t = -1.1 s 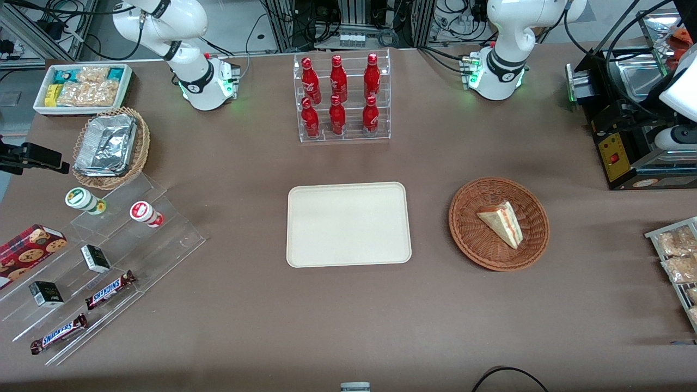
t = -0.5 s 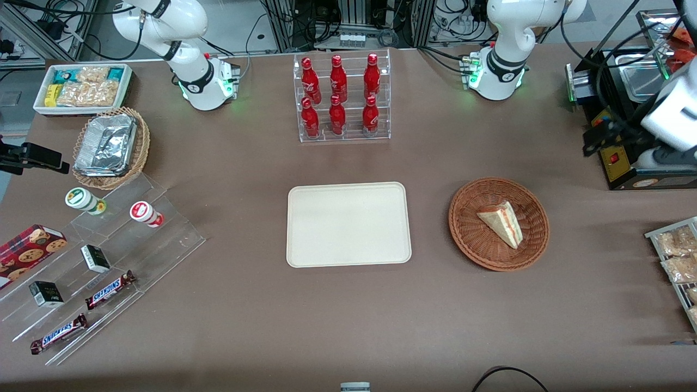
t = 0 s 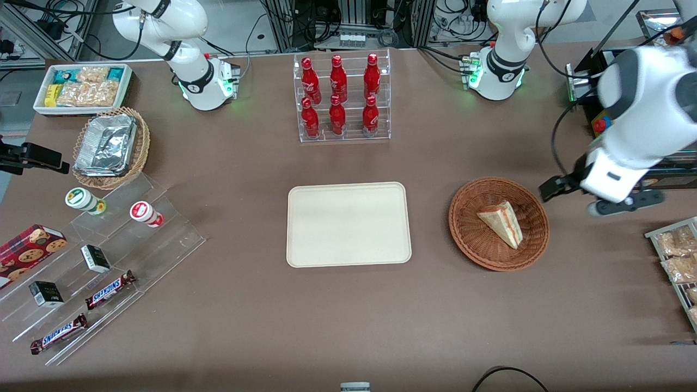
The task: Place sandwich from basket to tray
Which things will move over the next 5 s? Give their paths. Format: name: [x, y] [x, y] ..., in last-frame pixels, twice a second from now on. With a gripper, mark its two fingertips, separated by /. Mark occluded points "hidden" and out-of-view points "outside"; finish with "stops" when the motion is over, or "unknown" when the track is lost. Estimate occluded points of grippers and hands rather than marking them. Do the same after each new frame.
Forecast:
triangular sandwich: [502, 223] [502, 223] [502, 223] [502, 224] [495, 230] [447, 227] [399, 223] [358, 220] [346, 222] stops
gripper: [543, 200]/[578, 191] [510, 215]/[534, 199] [496, 220]/[518, 204] [492, 222]/[509, 210] [504, 222]/[511, 217] [480, 200]/[485, 197] [397, 191]/[402, 191] [353, 199]/[358, 199] [344, 206]/[349, 206] [343, 210]/[349, 211] [332, 212]/[358, 213]

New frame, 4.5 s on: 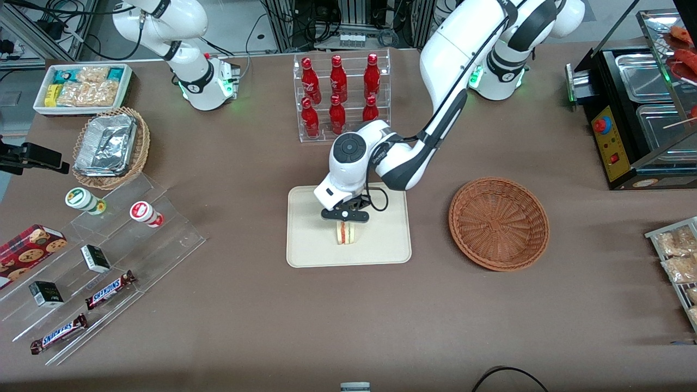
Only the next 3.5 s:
gripper: [343, 211]/[349, 211] [332, 212]/[358, 213] [366, 200]/[401, 196] [454, 180]/[493, 172] [542, 152]/[586, 147] [586, 145]/[632, 140] [567, 151]/[613, 150] [575, 156]/[622, 154]

